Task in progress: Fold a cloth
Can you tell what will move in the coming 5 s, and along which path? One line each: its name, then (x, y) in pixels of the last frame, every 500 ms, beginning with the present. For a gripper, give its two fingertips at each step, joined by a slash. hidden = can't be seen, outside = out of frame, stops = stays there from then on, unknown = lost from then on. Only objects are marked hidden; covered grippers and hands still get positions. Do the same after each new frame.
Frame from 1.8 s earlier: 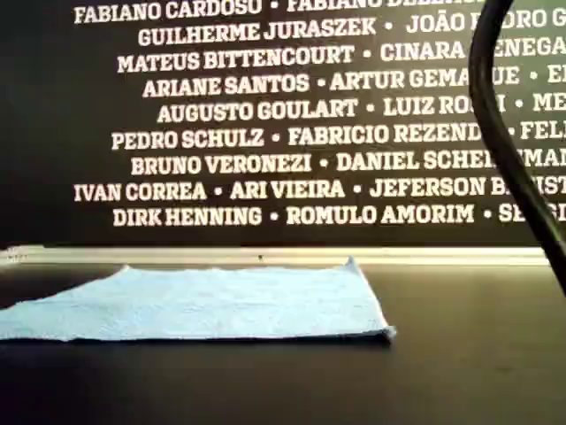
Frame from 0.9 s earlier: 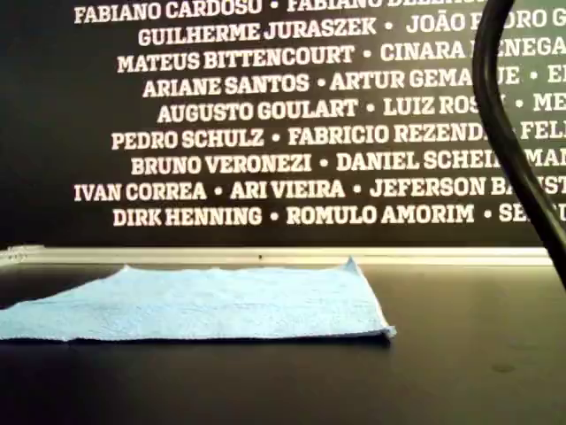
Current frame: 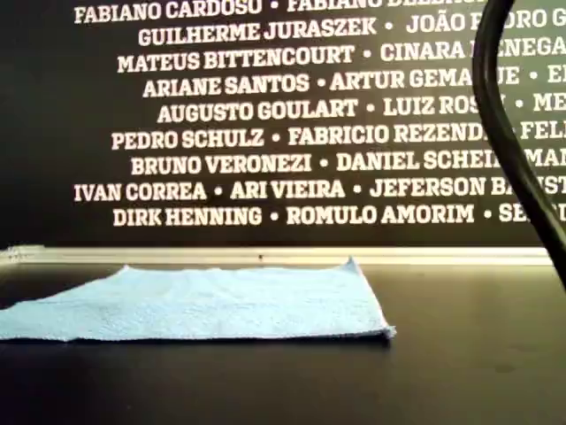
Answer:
right gripper: outside outside outside (433, 231)/(425, 217) (418, 281)/(411, 256) (405, 311)/(398, 284) (394, 336)/(385, 309) (391, 338)/(380, 308) (388, 341)/(376, 307) (385, 342)/(371, 305) (378, 335)/(364, 301)

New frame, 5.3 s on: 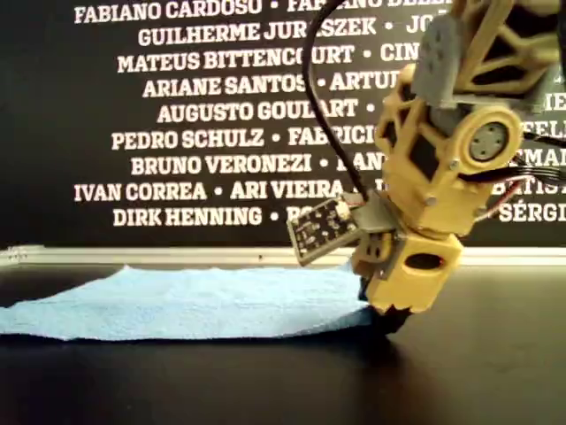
light blue cloth: (205, 305) (205, 305) (205, 305) (207, 306) (212, 301) (218, 278) (227, 275) (236, 272) (244, 270) (246, 272) (247, 274)
left gripper: outside outside outside outside (5, 278)/(9, 268) outside outside outside (114, 230)/(119, 224) (123, 243)/(129, 238) (131, 252)/(136, 246)
right gripper: (374, 331)/(360, 298) (373, 331)/(361, 304) (373, 331)/(367, 319) (383, 333)/(378, 321) (415, 282)/(409, 270) (430, 268)/(424, 256) (420, 254)/(415, 244) (410, 239)/(405, 231) (402, 228)/(396, 222) (398, 232)/(392, 226) (395, 233)/(390, 225)

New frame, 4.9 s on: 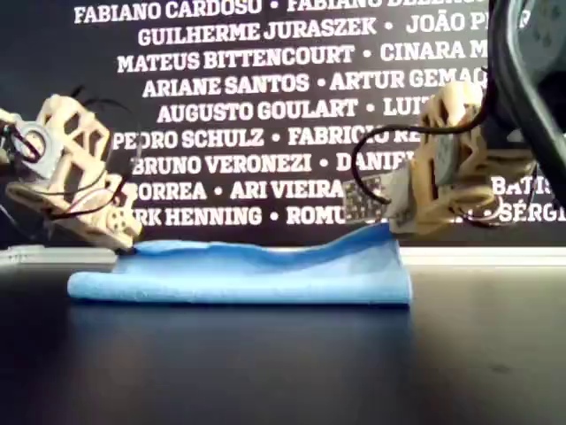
light blue cloth: (248, 273) (245, 278) (243, 284) stops
left gripper: (131, 254)/(136, 249) (131, 245)/(137, 235) (130, 236)/(138, 221) (80, 124)/(87, 109) (12, 27)/(19, 15) outside outside outside outside outside (4, 270)/(27, 236)
right gripper: (394, 236)/(389, 228) (400, 221)/(393, 211) (405, 206)/(396, 194) (450, 106)/(442, 90) (497, 37)/(490, 21) (515, 56)/(508, 38) outside outside outside (561, 287)/(539, 258) (453, 294)/(442, 255)

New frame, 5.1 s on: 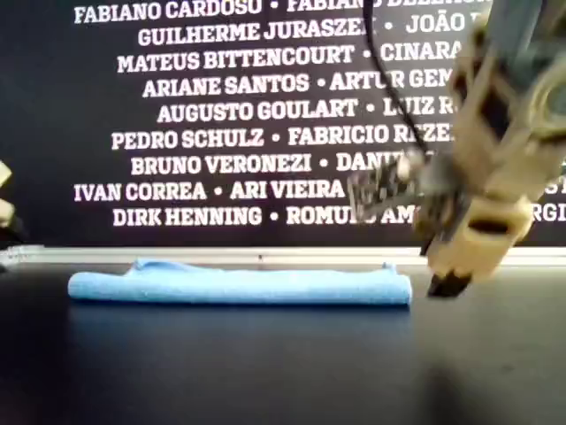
light blue cloth: (242, 286) (243, 286) (244, 286) (244, 286) (244, 286) (245, 286) (244, 281) (237, 273) (228, 281) (227, 300) (226, 319)
left gripper: (4, 270)/(27, 236) (38, 281)/(62, 246) (71, 291)/(96, 255) (104, 302)/(130, 265) (103, 301)/(127, 268) (105, 300)/(120, 280) (96, 289)/(104, 277) (73, 273)/(80, 259) outside outside outside
right gripper: (432, 296)/(423, 255) (418, 299)/(410, 259) (405, 303)/(397, 264) (392, 306)/(384, 268) (389, 305)/(382, 271) (389, 305)/(384, 284) (390, 292)/(386, 279) (394, 269)/(391, 257) (410, 265)/(405, 248) (426, 278)/(418, 252) (441, 291)/(432, 256)

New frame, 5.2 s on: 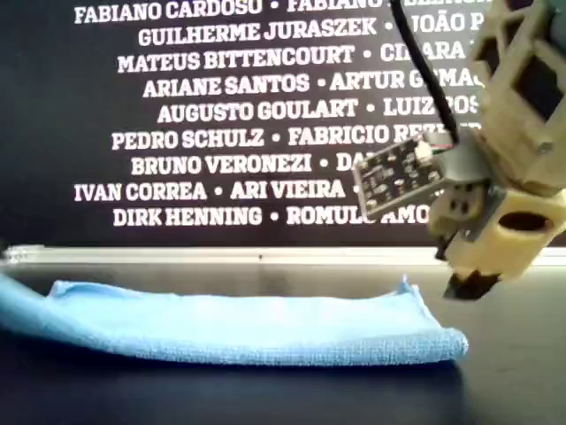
light blue cloth: (225, 327) (225, 327) (225, 328) (225, 328) (225, 328) (224, 328) (230, 316) (219, 300) (160, 301) (119, 304) (115, 310)
right gripper: (447, 297)/(437, 258) (469, 323)/(453, 279) (465, 322)/(447, 276) (469, 348)/(449, 306) (460, 364)/(435, 323) (439, 362)/(416, 326) (410, 309)/(400, 288) (323, 231)/(315, 220) (169, 215)/(161, 203) (77, 205)/(68, 191) (116, 200)/(106, 185)

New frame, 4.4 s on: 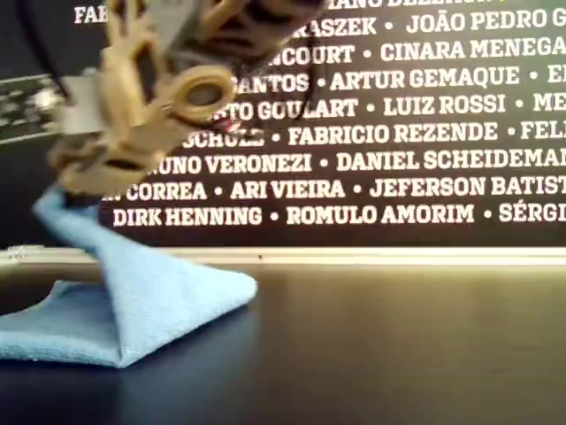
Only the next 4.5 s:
light blue cloth: (119, 303) (116, 309) (112, 315) stops
right gripper: (69, 206)/(60, 192) (108, 201)/(98, 186) (147, 196)/(136, 180) (336, 136)/(325, 120) (492, 85)/(478, 68) outside outside outside outside outside

